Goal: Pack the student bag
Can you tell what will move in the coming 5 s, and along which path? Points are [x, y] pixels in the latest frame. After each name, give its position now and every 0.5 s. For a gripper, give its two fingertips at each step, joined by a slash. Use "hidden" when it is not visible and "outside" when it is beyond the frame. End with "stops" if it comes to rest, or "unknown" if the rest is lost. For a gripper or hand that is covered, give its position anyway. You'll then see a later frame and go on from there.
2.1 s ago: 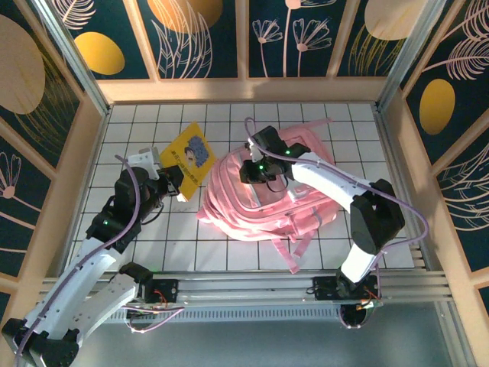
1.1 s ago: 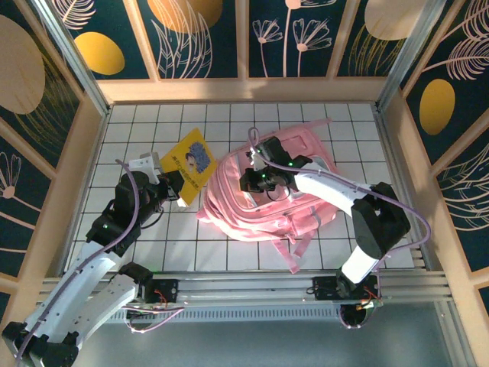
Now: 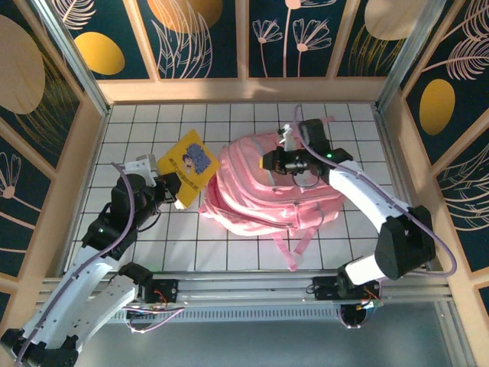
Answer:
yellow book: [188, 168] [207, 178] [224, 184] [235, 184] [246, 178] [259, 174] hidden hidden hidden hidden hidden
pink backpack: [274, 185] [279, 179] [283, 174] [282, 174] [281, 174] [281, 174] [281, 173] [280, 172] [277, 174] [273, 176] [270, 177]
robot's left gripper: [174, 175]/[177, 174] [179, 175]/[182, 174] [209, 185]/[211, 184] [221, 185]/[222, 184] [233, 175]/[233, 174] [254, 171]/[254, 170] [264, 171]/[264, 169] [283, 170]/[283, 168] [295, 171]/[296, 169] [293, 175]/[300, 165] [272, 183]/[284, 174]
robot's right gripper: [260, 165]/[260, 165] [281, 146]/[281, 146] [280, 144]/[280, 144] [280, 142]/[280, 142] [278, 142]/[278, 142] [275, 142]/[275, 142] [274, 140]/[274, 141] [264, 141]/[264, 141] [258, 142]/[258, 142] [258, 140]/[259, 140] [269, 144]/[269, 144]

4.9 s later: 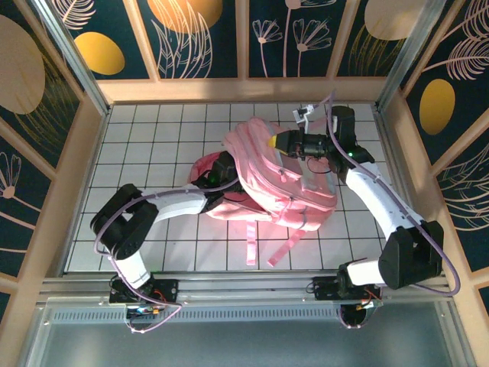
pink backpack: [270, 177] [272, 177] [269, 181] [266, 184] [265, 187] [266, 185] [271, 178] stops
robot's left gripper: [275, 182]/[286, 173] [255, 179]/[270, 171] [203, 175]/[225, 168] [192, 175]/[216, 170] [204, 199]/[226, 197] [214, 209]/[237, 209] [220, 186]/[246, 187] [212, 207]/[235, 208] [224, 220]/[246, 222] [218, 219]/[240, 220] [217, 220]/[239, 221]
robot's right gripper: [269, 143]/[269, 143] [273, 145]/[273, 145] [277, 145]/[277, 145] [247, 145]/[252, 148] [256, 155]/[265, 156] [266, 195]/[272, 195] [269, 196]/[273, 197] [263, 205]/[271, 206] [261, 200]/[269, 201] [240, 172]/[247, 173] [237, 159]/[243, 160]

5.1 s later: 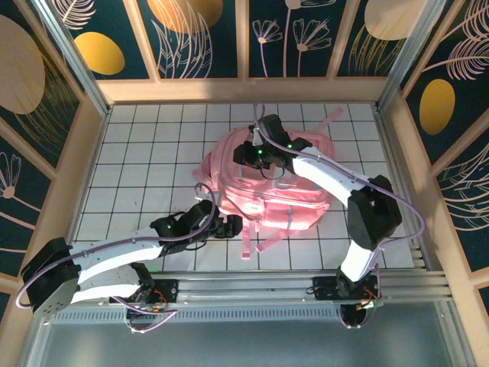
robot's left gripper: [217, 220]/[239, 221] [221, 222]/[242, 223] [240, 224]/[257, 227] [248, 232]/[259, 235] [254, 231]/[262, 233] [250, 234]/[258, 236] [247, 229]/[260, 231] [255, 225]/[264, 226] [254, 225]/[256, 225] stops
robot's right gripper: [235, 158]/[241, 160] [237, 161]/[237, 161] [237, 155]/[237, 155] [237, 154]/[237, 154] [237, 153]/[237, 153] [237, 152]/[238, 152] [236, 150]/[236, 151] [235, 150]/[235, 150] [236, 151]/[236, 151] [238, 148]/[248, 152] [276, 182]/[278, 183]

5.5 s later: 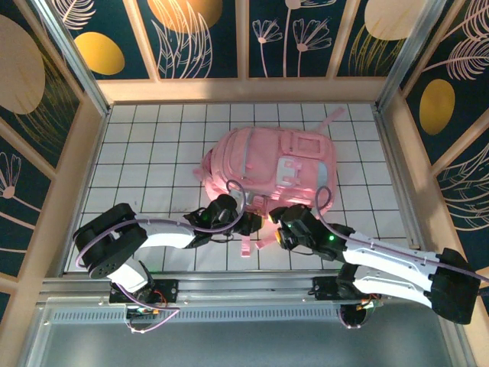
robot's left gripper: [263, 221]/[263, 221] [264, 222]/[264, 222] [264, 222]/[264, 222] [263, 223]/[263, 223] [260, 222]/[260, 222] [258, 222]/[259, 222] [256, 223]/[256, 223] [251, 222]/[251, 222] [248, 220]/[248, 220] [253, 223]/[255, 223] [246, 218]/[260, 220]
robot's right gripper: [271, 216]/[277, 231] [284, 210]/[285, 221] [285, 213]/[286, 213] [288, 212]/[288, 212] [288, 212]/[288, 213] [288, 212]/[288, 213] [289, 213]/[289, 213] [290, 212]/[290, 213] [291, 212]/[291, 213] [293, 211]/[293, 212] [294, 211]/[295, 212]

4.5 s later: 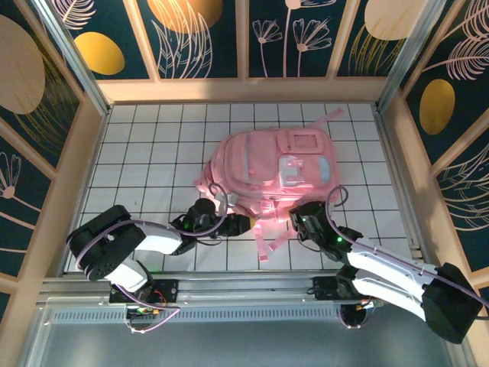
robot's left gripper: [253, 223]/[255, 223] [245, 217]/[260, 220] [247, 221]/[266, 225] [241, 212]/[258, 216] [220, 196]/[236, 198] [236, 205]/[251, 210] [233, 208]/[250, 212] [246, 203]/[260, 209] [247, 210]/[260, 215] [245, 212]/[258, 217] [237, 209]/[251, 214]

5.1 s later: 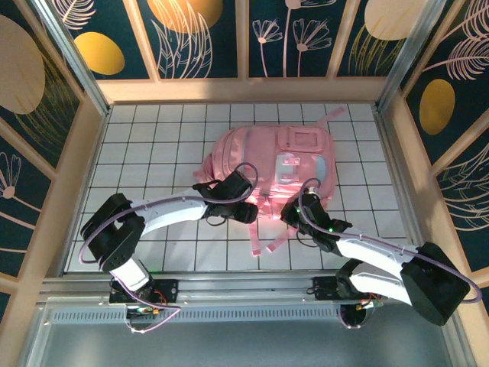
robot's left gripper: [238, 209]/[253, 214] [241, 214]/[253, 216] [242, 214]/[250, 215] [245, 215]/[251, 218] [244, 217]/[252, 220] [247, 219]/[247, 219] [244, 219]/[244, 220] [240, 218]/[241, 219] [239, 217]/[239, 217] [245, 219]/[245, 219] [251, 215]/[251, 215]
robot's right gripper: [285, 209]/[285, 209] [284, 210]/[284, 210] [283, 209]/[283, 209] [282, 209]/[283, 209] [283, 209]/[283, 209] [283, 209]/[283, 209] [284, 208]/[284, 208] [288, 207]/[289, 207] [301, 202]/[301, 202] [302, 191]/[310, 197] [285, 201]/[294, 211]

